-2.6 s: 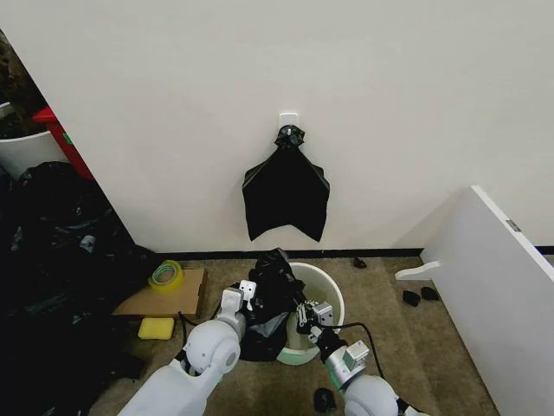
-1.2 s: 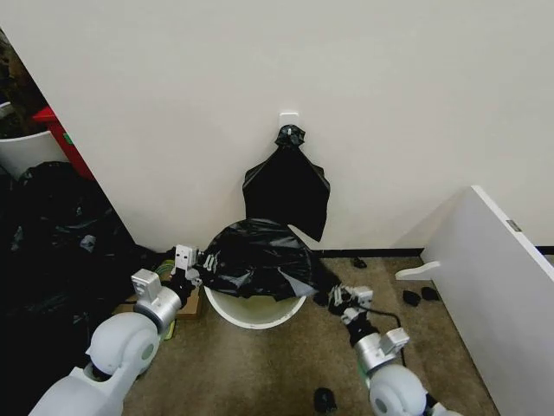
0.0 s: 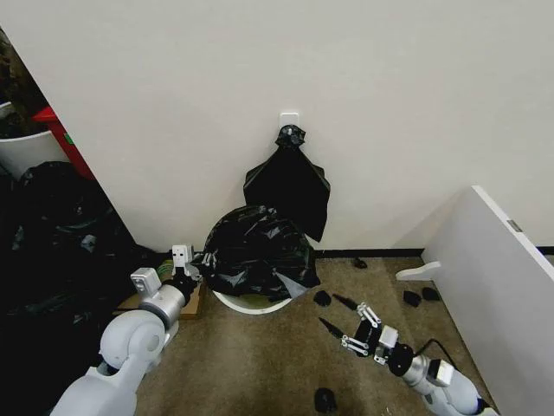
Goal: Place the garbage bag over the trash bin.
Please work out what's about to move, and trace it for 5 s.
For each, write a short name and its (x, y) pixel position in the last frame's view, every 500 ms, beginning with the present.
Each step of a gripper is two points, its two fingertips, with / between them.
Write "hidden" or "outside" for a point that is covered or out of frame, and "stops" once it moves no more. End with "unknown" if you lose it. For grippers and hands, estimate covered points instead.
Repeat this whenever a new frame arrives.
black garbage bag: (258, 254) (266, 255) (273, 256) (281, 258) (284, 259) (282, 259) (283, 260) (283, 261) (282, 262) (287, 267) (315, 284)
white trash bin: (258, 265) (265, 266) (273, 266) (280, 266) (284, 267) (282, 266) (283, 265) (283, 264) (282, 263) (287, 266) (313, 280)
robot's left gripper: (217, 244)/(218, 244) (234, 247)/(234, 247) (240, 247)/(241, 247) (239, 241)/(240, 241) (243, 241)/(244, 241) (238, 242)/(238, 242) (245, 247)/(245, 247) (238, 246)/(238, 246) (233, 248)/(233, 248) (242, 244)/(242, 244) (273, 261)/(273, 261)
robot's right gripper: (334, 300)/(323, 321) (326, 282)/(300, 305) (321, 284)/(296, 306) (322, 282)/(298, 303) (316, 284)/(308, 290) (288, 306)/(288, 306) (296, 326)/(296, 326) (336, 311)/(332, 322) (368, 253)/(345, 271) (321, 267)/(315, 269) (310, 282)/(310, 282)

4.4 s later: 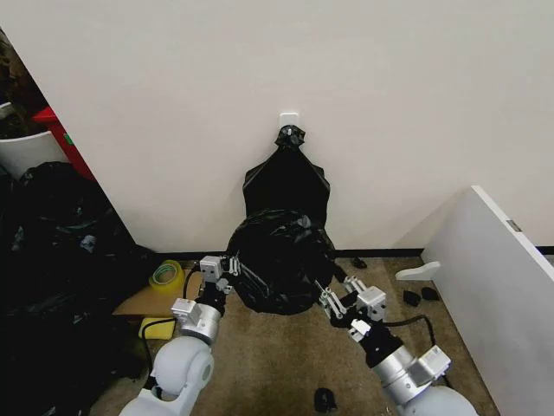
black garbage bag: (280, 263) (314, 283) (317, 288) (316, 294) (313, 294) (310, 293) (306, 294) (310, 297) (309, 297) (302, 294) (301, 295)
white trash bin: (280, 263) (313, 279) (315, 282) (313, 285) (310, 283) (307, 281) (305, 282) (307, 285) (306, 286) (300, 285) (298, 286)
robot's left gripper: (239, 242)/(239, 242) (270, 259)/(270, 259) (273, 263)/(273, 263) (270, 267)/(270, 267) (265, 264)/(265, 264) (265, 263)/(266, 264) (263, 265)/(264, 265) (267, 266)/(267, 266) (268, 269)/(268, 269) (263, 266)/(263, 267) (256, 265)/(256, 266)
robot's right gripper: (322, 264)/(312, 268) (308, 282)/(308, 282) (312, 276)/(312, 276) (314, 262)/(314, 262) (304, 276)/(304, 276) (315, 289)/(315, 289) (301, 278)/(301, 278) (303, 294)/(303, 294) (314, 282)/(314, 282) (302, 283)/(302, 283) (287, 270)/(287, 270)

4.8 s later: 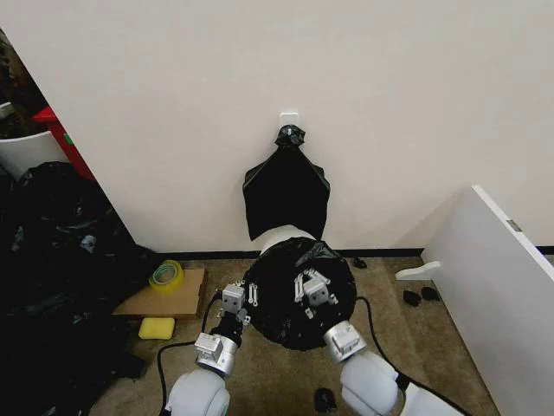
black garbage bag: (300, 294) (303, 297) (305, 301) (306, 305) (307, 310) (307, 312) (294, 296) (268, 274) (240, 256) stops
white trash bin: (298, 285) (299, 288) (301, 291) (302, 296) (304, 301) (303, 303) (292, 291) (270, 274) (245, 260) (246, 259) (250, 257)
robot's left gripper: (258, 265)/(258, 265) (256, 267)/(256, 267) (256, 271)/(256, 271) (262, 278)/(262, 278) (264, 280)/(264, 280) (268, 285)/(269, 285) (249, 272)/(249, 272) (234, 272)/(234, 272) (198, 268)/(198, 268) (205, 271)/(205, 271) (209, 270)/(209, 270)
robot's right gripper: (294, 284)/(294, 284) (302, 248)/(301, 248) (307, 255)/(307, 255) (302, 260)/(301, 260) (301, 265)/(301, 265) (316, 264)/(316, 264) (260, 293)/(253, 307) (284, 254)/(255, 289) (311, 251)/(279, 278) (303, 268)/(276, 295) (320, 269)/(296, 296)

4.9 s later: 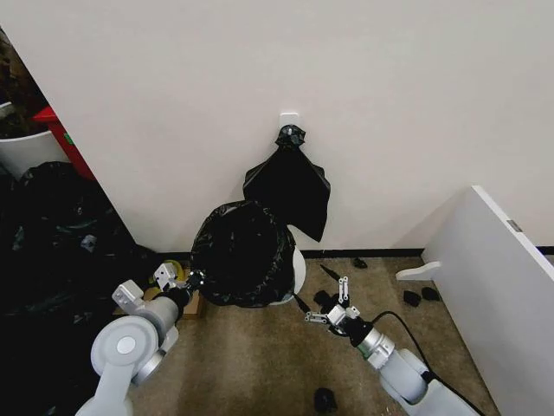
black garbage bag: (242, 254) (242, 254) (241, 253) (251, 255) (258, 257) (258, 267) (259, 294) (261, 304) (263, 310) (265, 315) (265, 315)
white trash bin: (250, 257) (247, 257) (244, 257) (254, 258) (261, 259) (260, 271) (261, 299) (262, 309) (264, 315) (265, 320) (265, 320)
robot's left gripper: (207, 269)/(207, 269) (214, 267)/(214, 266) (201, 253)/(201, 253) (211, 260)/(211, 259) (220, 259)/(220, 259) (212, 262)/(212, 262) (218, 290)/(218, 290) (224, 306)/(231, 304) (198, 289)/(224, 281) (173, 225)/(212, 222) (176, 242)/(216, 239)
robot's right gripper: (318, 268)/(295, 294) (338, 251)/(314, 277) (355, 238)/(326, 259) (316, 268)/(290, 296) (316, 279)/(293, 307) (331, 276)/(312, 310) (327, 260)/(303, 294) (322, 265)/(299, 300) (329, 259)/(303, 289) (384, 225)/(346, 236) (429, 224)/(386, 222)

